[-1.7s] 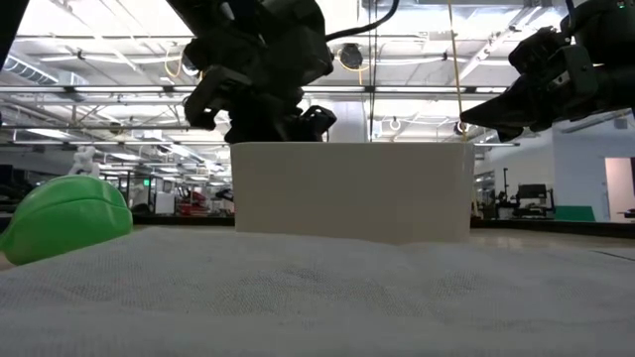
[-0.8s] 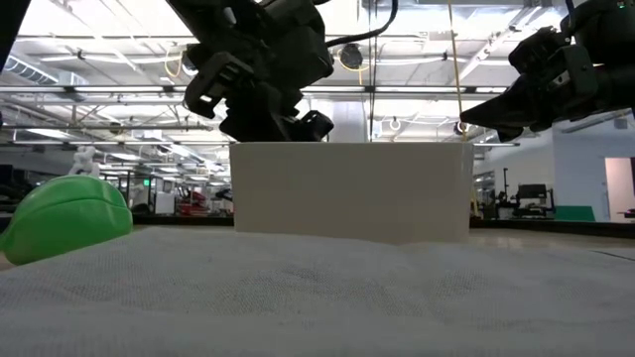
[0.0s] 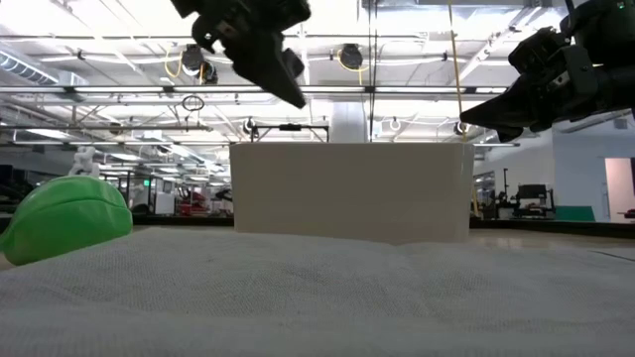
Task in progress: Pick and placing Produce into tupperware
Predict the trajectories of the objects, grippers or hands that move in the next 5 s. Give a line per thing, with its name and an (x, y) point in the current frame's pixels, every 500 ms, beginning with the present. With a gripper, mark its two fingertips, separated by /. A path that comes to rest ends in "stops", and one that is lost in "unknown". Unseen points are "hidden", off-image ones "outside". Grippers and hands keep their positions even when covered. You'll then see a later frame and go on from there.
robot's left gripper: (302, 105)/(302, 105) (298, 101)/(298, 101) (273, 111)/(273, 111) (243, 126)/(243, 126) (211, 126)/(211, 126) (235, 131)/(235, 131) (231, 113)/(231, 113) (190, 120)/(184, 115) (162, 119)/(110, 72) (143, 126)/(50, 47) (145, 176)/(43, 112)
robot's right gripper: (459, 117)/(459, 117) (459, 116)/(459, 116) (458, 118)/(458, 118) (459, 108)/(459, 108) (464, 101)/(464, 101) stops

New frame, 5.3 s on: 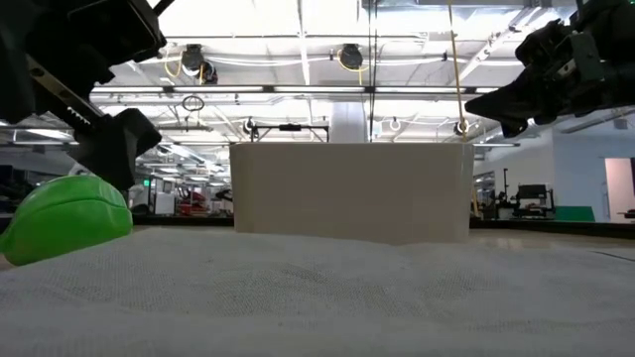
green toy pear: (65, 221) (65, 221) (65, 221) (65, 221) (65, 221) (75, 220) (110, 183) (151, 137) (192, 91) (235, 81) (279, 81)
robot's left gripper: (136, 184)/(34, 120) (138, 189)/(42, 139) (139, 205)/(35, 158) (129, 253)/(15, 228) (134, 260)/(27, 247) (129, 256)/(62, 249) (167, 185)/(122, 175) (203, 109)/(175, 98) (224, 93)/(202, 82) (239, 93)/(223, 80) (295, 87)/(284, 74)

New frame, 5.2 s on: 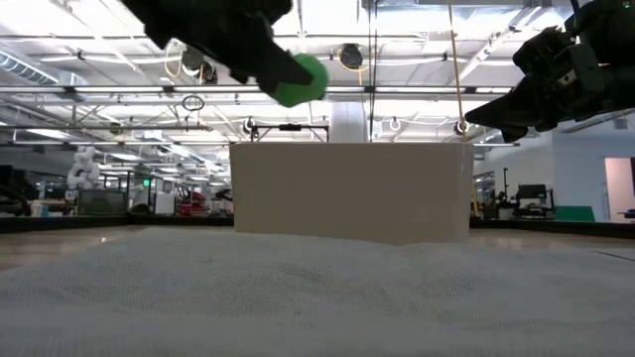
green toy pear: (297, 80) (367, 101) (389, 148) hidden hidden hidden hidden hidden hidden hidden hidden
robot's left gripper: (322, 93)/(311, 82) (388, 115)/(379, 103) (408, 165)/(399, 158) (407, 186)/(392, 179) (404, 191)/(388, 184) (402, 193)/(387, 185) (402, 194)/(383, 181) (408, 165)/(387, 151) (346, 111)/(342, 110) (292, 81)/(292, 81) (266, 73)/(266, 73)
robot's right gripper: (464, 117)/(464, 117) (464, 117)/(464, 117) (465, 118)/(465, 118) (465, 119)/(465, 119) (464, 118)/(464, 118) (464, 118)/(464, 118) (464, 118)/(464, 118) (464, 118)/(464, 118) (464, 116)/(464, 116) (464, 100)/(464, 100) (473, 78)/(473, 78)

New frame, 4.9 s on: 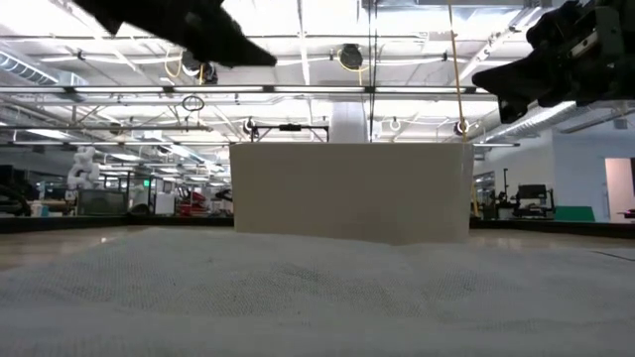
robot's left gripper: (277, 62)/(277, 62) (223, 57)/(223, 57) (177, 59)/(177, 59) (152, 62)/(152, 62) (147, 65)/(147, 65) stops

